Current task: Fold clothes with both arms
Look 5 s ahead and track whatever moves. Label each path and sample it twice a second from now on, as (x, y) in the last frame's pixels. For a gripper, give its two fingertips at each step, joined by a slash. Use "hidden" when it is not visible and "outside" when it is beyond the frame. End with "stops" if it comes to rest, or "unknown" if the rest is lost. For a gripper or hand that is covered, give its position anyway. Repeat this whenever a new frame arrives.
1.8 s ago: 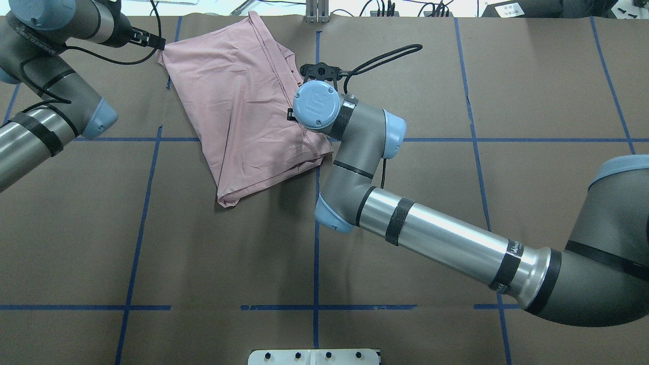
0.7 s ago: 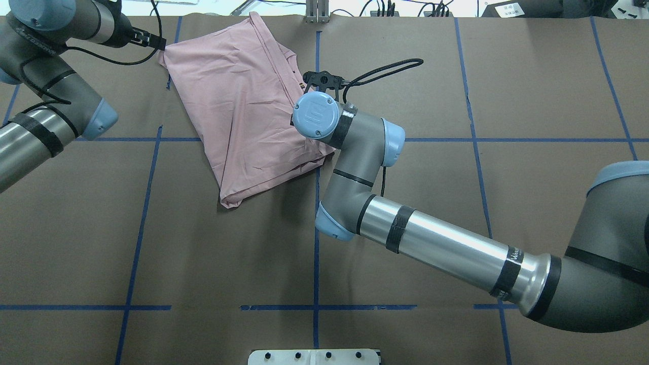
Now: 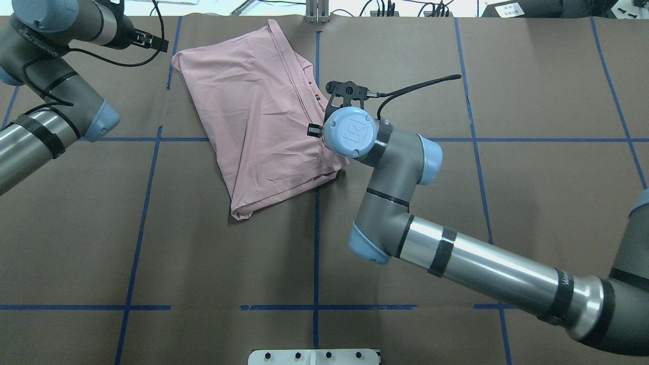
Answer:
pink shirt: (263, 117) (289, 154) (299, 171) stops
robot's left gripper: (134, 38)/(167, 48) (136, 37)/(168, 48) (140, 38)/(173, 48) (151, 41)/(185, 49) (180, 107)/(214, 108) (203, 193)/(238, 192) (218, 233)/(249, 231) (225, 246)/(250, 245) (228, 252)/(249, 251) (232, 257)/(249, 256) (242, 256)/(243, 256)
robot's right gripper: (331, 136)/(332, 136) (348, 192)/(350, 193) (355, 225)/(357, 225) (352, 233)/(381, 232) (360, 230)/(399, 227) (362, 223)/(401, 220) (362, 221)/(401, 219) (362, 221)/(402, 219) (363, 220)/(402, 218) (363, 220)/(403, 218) (359, 221)/(398, 221)

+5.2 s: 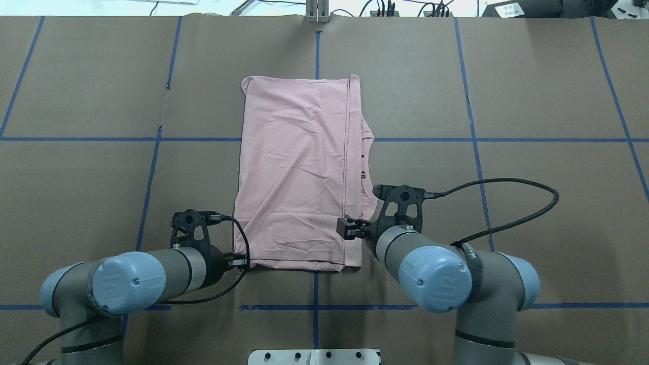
pink shirt: (301, 174) (301, 174) (301, 174) (301, 174) (301, 174) (301, 174) (302, 175) (303, 176) (305, 190) (306, 227) (306, 231)
robot's left gripper: (243, 256)/(244, 256) (245, 257)/(247, 257) (245, 258)/(246, 258) (245, 257)/(246, 257) (245, 257)/(246, 257) (245, 257)/(246, 257) (247, 257)/(248, 257) (248, 257)/(249, 257) (251, 259)/(252, 259) (239, 279)/(241, 280) (243, 257)/(245, 257)
robot's right gripper: (346, 220)/(383, 222) (331, 227)/(368, 235) (330, 235)/(358, 245) (330, 243)/(357, 252) (334, 245)/(356, 253) (337, 246)/(352, 252) (340, 246)/(347, 249) (343, 246)/(345, 247) (351, 247)/(353, 248) (371, 275)/(374, 276) (361, 257)/(364, 258)

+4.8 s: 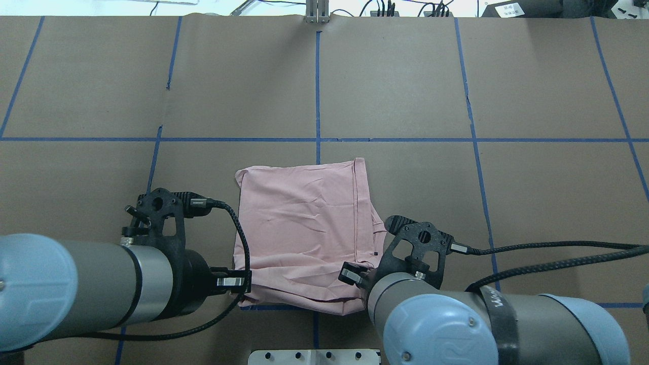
pink shirt: (306, 236) (305, 223) (306, 217) (305, 207) stops
robot's left gripper: (243, 276)/(245, 276) (244, 226)/(245, 226) (247, 175)/(249, 175) (215, 108)/(241, 111) (192, 91)/(230, 99) (125, 56)/(166, 73) outside outside outside outside outside
robot's right gripper: (370, 274)/(373, 275) (354, 223)/(357, 224) (345, 178)/(349, 179) (341, 114)/(366, 118) (345, 99)/(382, 103) (415, 84)/(456, 81) (599, 72)/(642, 58) outside outside outside outside

